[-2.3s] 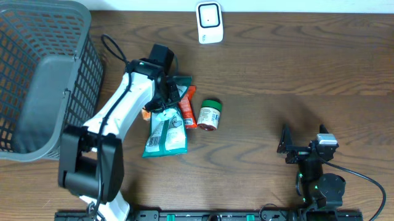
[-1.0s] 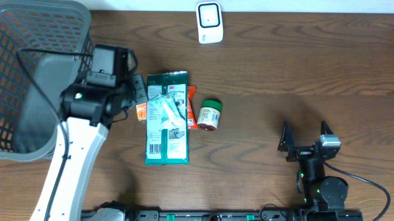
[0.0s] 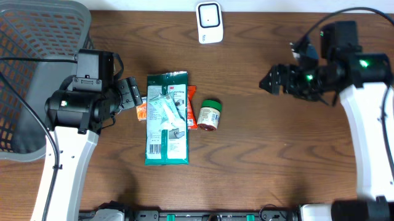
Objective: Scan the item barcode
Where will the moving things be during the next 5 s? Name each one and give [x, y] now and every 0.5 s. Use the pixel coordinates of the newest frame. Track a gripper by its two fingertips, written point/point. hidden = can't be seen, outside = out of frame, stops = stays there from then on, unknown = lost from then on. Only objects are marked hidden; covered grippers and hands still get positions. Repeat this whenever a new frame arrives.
white jar with green lid: [209, 115] [209, 115] [209, 115] [209, 115] [216, 113] [223, 110] hidden hidden hidden hidden hidden
robot's right gripper: [260, 84]/[284, 90] [207, 97]/[233, 103] [203, 103]/[227, 111] [199, 105]/[221, 112] [204, 109]/[218, 113] [216, 101]/[232, 103] [223, 91]/[243, 89] [216, 100]/[234, 99] [226, 104]/[243, 105] [221, 110]/[244, 110] [219, 102]/[247, 96]

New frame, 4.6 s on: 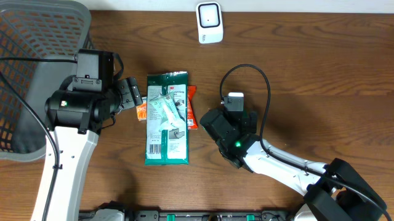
white jar with green lid: hidden hidden [235, 119] [235, 119] [235, 119] [233, 114] [232, 110] [233, 102] [233, 91] [231, 68] [214, 12]
robot's right gripper: [218, 110]/[248, 110] [225, 94]/[256, 88] [222, 111]/[252, 108] [221, 116]/[247, 113] [223, 123]/[243, 120] [225, 118]/[240, 115] [222, 115]/[240, 111] [222, 115]/[241, 110] [223, 111]/[240, 107] [223, 72]/[243, 67] [204, 16]/[224, 10]

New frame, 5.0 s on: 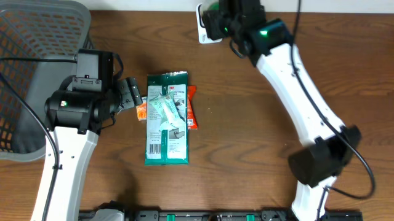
white jar with green lid: [214, 12] [201, 3] hidden [216, 7] hidden [326, 96] [326, 98] [327, 101] stops
robot's right gripper: [204, 16]/[224, 10] [194, 0]/outside outside [205, 8]/[222, 3] [269, 37]/[292, 33] [316, 84]/[335, 88] [314, 99]/[341, 108] [313, 76]/[339, 87] [202, 87]/[217, 82] [165, 115]/[175, 107] [168, 117]/[175, 112]

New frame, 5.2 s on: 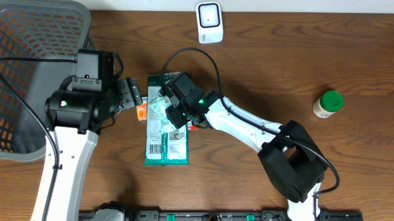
small mint-green packet: [166, 114] [174, 94] [240, 111] [240, 114] [240, 114] [240, 114] [241, 116] [238, 116] [241, 116] stops
robot's left gripper: [108, 86]/[138, 79] [108, 86]/[138, 79] [108, 85]/[138, 79] [115, 80]/[142, 74] [233, 78]/[233, 78] [244, 97]/[245, 98] [242, 102]/[243, 102] [246, 87]/[247, 87] [238, 94]/[239, 94] [235, 94]/[237, 95] [237, 90]/[239, 90]
robot's right gripper: [168, 118]/[176, 113] [182, 97]/[182, 97] [243, 109]/[243, 109] [236, 114]/[252, 108] [256, 109]/[256, 109] [245, 118]/[245, 118] [243, 142]/[243, 142] [240, 130]/[240, 130] [240, 122]/[240, 122] [235, 131]/[237, 131] [246, 101]/[258, 102]

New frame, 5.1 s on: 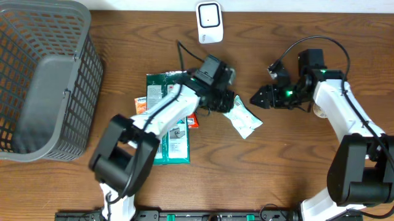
small mint-green packet: [242, 117] [241, 115] [240, 114] [238, 113] [237, 113] [236, 114] [237, 114] [237, 113] [241, 104] [248, 83] [256, 62]
robot's left gripper: [238, 99]/[240, 99] [232, 107]/[234, 107] [232, 93]/[234, 93] [238, 95]/[239, 96] [237, 98]/[238, 98] [235, 100]/[236, 100] [235, 100]/[236, 100] [235, 100]/[236, 100] [229, 78]/[231, 78] [143, 42]/[146, 42] [124, 61]/[126, 60]
robot's right gripper: [251, 101]/[263, 101] [249, 124]/[256, 123] [246, 117]/[254, 117] [255, 112]/[265, 113] [251, 118]/[260, 120] [242, 118]/[249, 122] [236, 122]/[243, 127] [237, 119]/[240, 121] [239, 117]/[240, 117] [243, 105]/[243, 105] [245, 100]/[246, 99]

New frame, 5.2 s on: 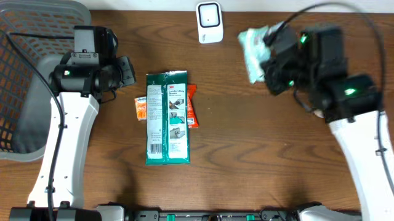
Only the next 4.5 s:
small mint-green packet: [259, 53] hidden hidden hidden [225, 4] hidden [298, 54] [311, 79] [311, 82] [311, 82]
robot's left gripper: [128, 60]/[130, 60] [117, 63]/[143, 59] [117, 64]/[143, 59] [117, 64]/[143, 59] [117, 64]/[143, 59] [117, 64]/[143, 59] [117, 64]/[143, 59] [117, 64]/[143, 59] [117, 64]/[143, 59] [130, 81]/[133, 80]
robot's right gripper: [261, 68]/[262, 67] outside [227, 2]/[227, 1] [225, 17]/[225, 16] [225, 11]/[225, 10] [253, 27]/[254, 26] [306, 58]/[307, 58] [300, 72]/[325, 79] [279, 62]/[303, 68] [206, 101]/[220, 99]

